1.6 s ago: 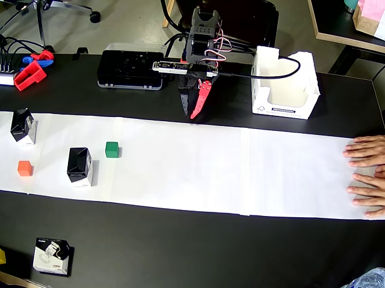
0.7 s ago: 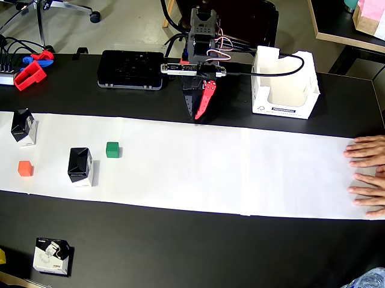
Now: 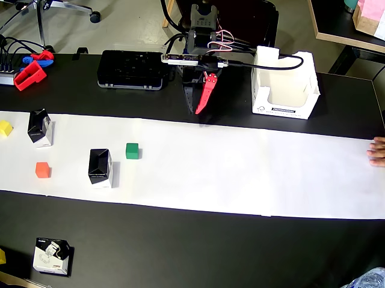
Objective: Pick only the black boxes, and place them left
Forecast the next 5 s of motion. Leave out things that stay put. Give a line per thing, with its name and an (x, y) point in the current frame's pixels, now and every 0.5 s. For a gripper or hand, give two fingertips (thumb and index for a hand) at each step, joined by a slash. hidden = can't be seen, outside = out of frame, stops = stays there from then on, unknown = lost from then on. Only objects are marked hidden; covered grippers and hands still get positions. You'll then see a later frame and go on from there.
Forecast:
black and white box: (100, 169) (116, 169) (132, 170) (146, 171) (161, 171) (174, 172) (187, 173) (193, 174) (174, 178) (161, 191) (167, 191)
black and white box: (40, 128) (53, 129) (66, 129) (79, 130) (92, 130) (104, 130) (115, 131) (125, 131) (130, 131) (132, 132) (138, 132)
black and white box: hidden hidden (0, 151) (3, 152) (7, 152) (15, 153) (25, 154) (33, 154) (38, 154) (40, 154) (45, 155)
green cube: (132, 151) (147, 152) (162, 153) (177, 153) (190, 154) (203, 155) (214, 156) (224, 156) (230, 156) (233, 156) (238, 156)
orange cube: (43, 170) (56, 171) (70, 172) (84, 173) (97, 174) (109, 175) (121, 175) (132, 176) (137, 177) (140, 177) (145, 177)
yellow cube: (4, 128) (16, 129) (28, 129) (39, 130) (51, 131) (61, 131) (71, 132) (80, 132) (85, 132) (88, 132) (93, 133)
hand on the left: (384, 169)/(370, 162) (384, 162)/(369, 152) (384, 156)/(369, 142) (384, 153)/(369, 137) (384, 152)/(368, 136) (384, 139)/(376, 130) (384, 144)/(371, 131) (384, 138)/(377, 127) (384, 148)/(370, 134) (384, 149)/(371, 135) (384, 143)/(375, 133)
gripper: (194, 114)/(194, 114) (195, 113)/(195, 113) (189, 123)/(206, 124) (180, 136)/(204, 140) (182, 126)/(206, 130) (177, 141)/(215, 148) (174, 156)/(213, 163) (167, 164)/(204, 173) (162, 166)/(173, 169) (158, 174)/(190, 182) (177, 178)/(211, 183)

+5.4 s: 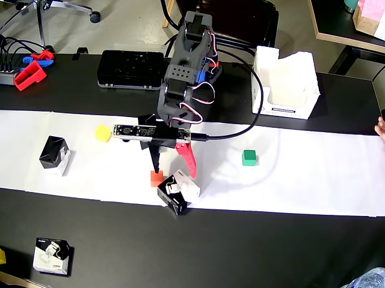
black and white box: (179, 192) (190, 194) (203, 195) (214, 196) (226, 196) (238, 198) (250, 199) (260, 200) (269, 201) (314, 206) hidden
black and white box: (149, 133) (161, 134) (172, 136) (183, 137) (195, 137) (205, 133) (216, 129) (217, 132) (216, 136) (255, 101) (276, 70)
black and white box: (55, 156) (65, 157) (76, 158) (86, 159) (97, 160) (109, 161) (120, 162) (129, 163) (138, 164) (143, 165) (146, 165)
green cube: (249, 158) (260, 158) (271, 160) (281, 161) (291, 162) (302, 163) (312, 164) (321, 165) (329, 166) (333, 166) (335, 166)
orange cube: (157, 179) (168, 179) (181, 181) (192, 182) (204, 183) (215, 184) (227, 185) (237, 186) (247, 187) (252, 187) (254, 188)
yellow cube: (103, 134) (113, 134) (125, 135) (134, 136) (145, 136) (156, 138) (167, 139) (176, 140) (186, 141) (190, 142) (193, 142)
hand on the left: (384, 140)/(375, 128) (384, 142)/(380, 136) (384, 137)/(378, 126) (384, 134)/(382, 127) (384, 144)/(378, 133) (384, 141)/(379, 131) (384, 139)/(381, 130) (384, 137)/(382, 129) (384, 136)/(383, 129) (384, 140)/(382, 132) (384, 141)/(382, 134)
gripper: (160, 174)/(193, 182) (158, 173)/(191, 182) (156, 165)/(182, 172) (170, 129)/(202, 136) (169, 129)/(199, 138) (178, 152)/(210, 158) (205, 149)/(235, 149) (206, 147)/(232, 146) (209, 153)/(225, 153) (252, 124)/(268, 119) (290, 80)/(298, 70)

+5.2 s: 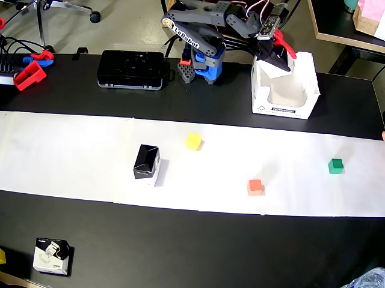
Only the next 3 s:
black and white box: (277, 61) (281, 75) (285, 89) (289, 101) stops
black and white box: (147, 165) (159, 166) (172, 168) (184, 169) (193, 169) (202, 170) (212, 170)
green cube: (336, 166) (346, 167) (355, 167) (365, 168) (371, 168) (377, 169) (383, 169)
orange cube: (255, 188) (267, 189) (280, 190) (291, 190) (299, 190) (307, 191) (315, 191)
yellow cube: (194, 142) (206, 143) (217, 144) (228, 145) (237, 145) (245, 146) (253, 146)
gripper: (293, 72)/(299, 61) (282, 83)/(299, 66) (212, 108)/(243, 106) (207, 130)/(236, 129) (212, 132)/(250, 128) (213, 131)/(254, 130) (204, 145)/(244, 150)

